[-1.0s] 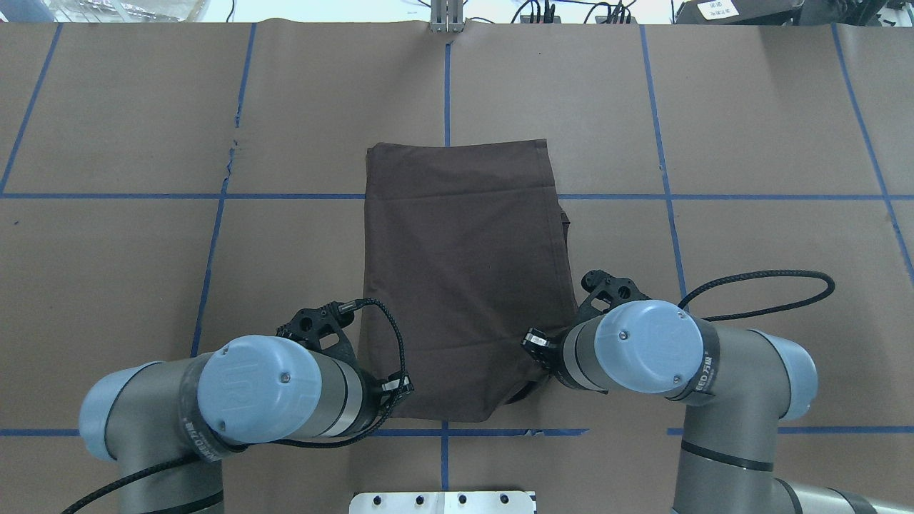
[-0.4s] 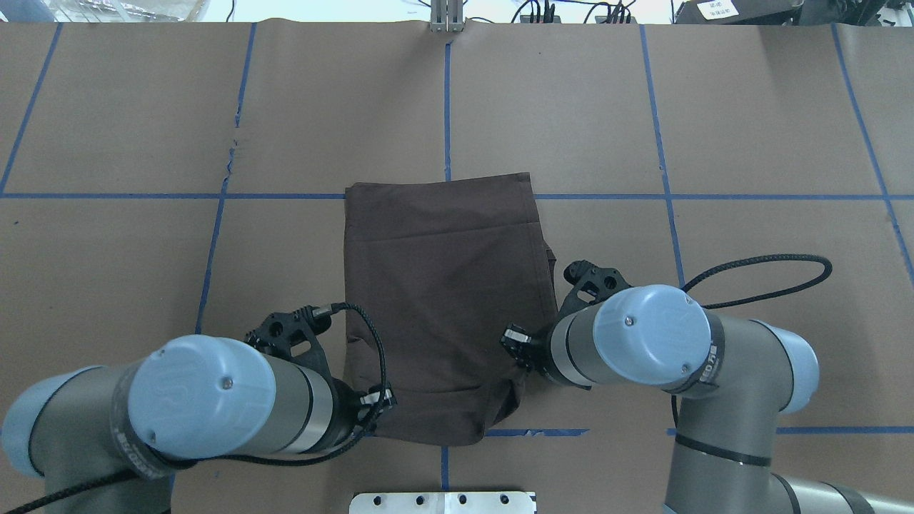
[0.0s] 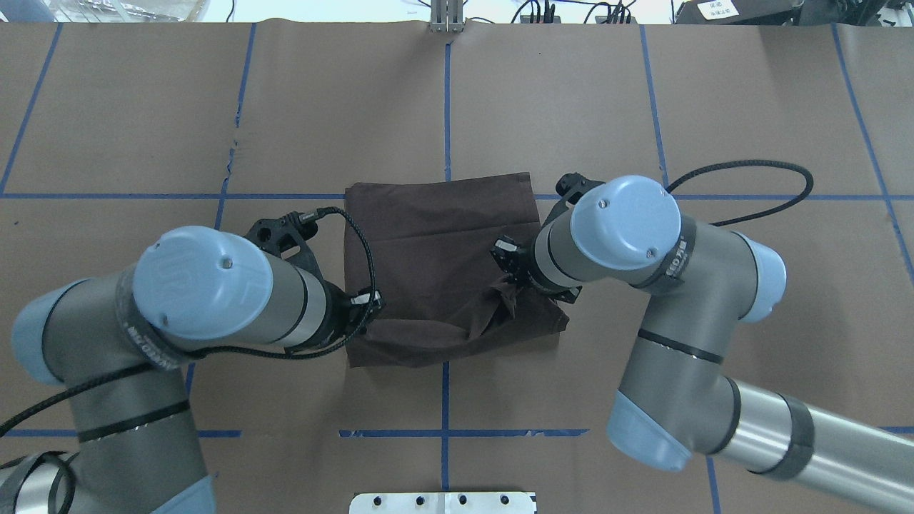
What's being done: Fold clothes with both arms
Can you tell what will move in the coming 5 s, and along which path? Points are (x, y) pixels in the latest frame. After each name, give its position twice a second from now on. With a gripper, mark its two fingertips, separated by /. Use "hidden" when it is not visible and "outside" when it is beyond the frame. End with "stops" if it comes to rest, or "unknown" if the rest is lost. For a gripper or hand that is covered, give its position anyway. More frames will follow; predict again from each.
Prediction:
dark brown shirt: (448, 271) (447, 244) (448, 238) stops
robot's left gripper: (358, 326)/(360, 325) (357, 212)/(361, 210) (301, 146)/(335, 131) (255, 123)/(304, 107) (67, 65)/(132, 69) outside outside outside outside stops
robot's right gripper: (515, 278)/(517, 279) (501, 193)/(504, 195) (529, 135)/(559, 151) (584, 75)/(632, 93) (756, 55)/(812, 60) outside outside outside outside outside outside

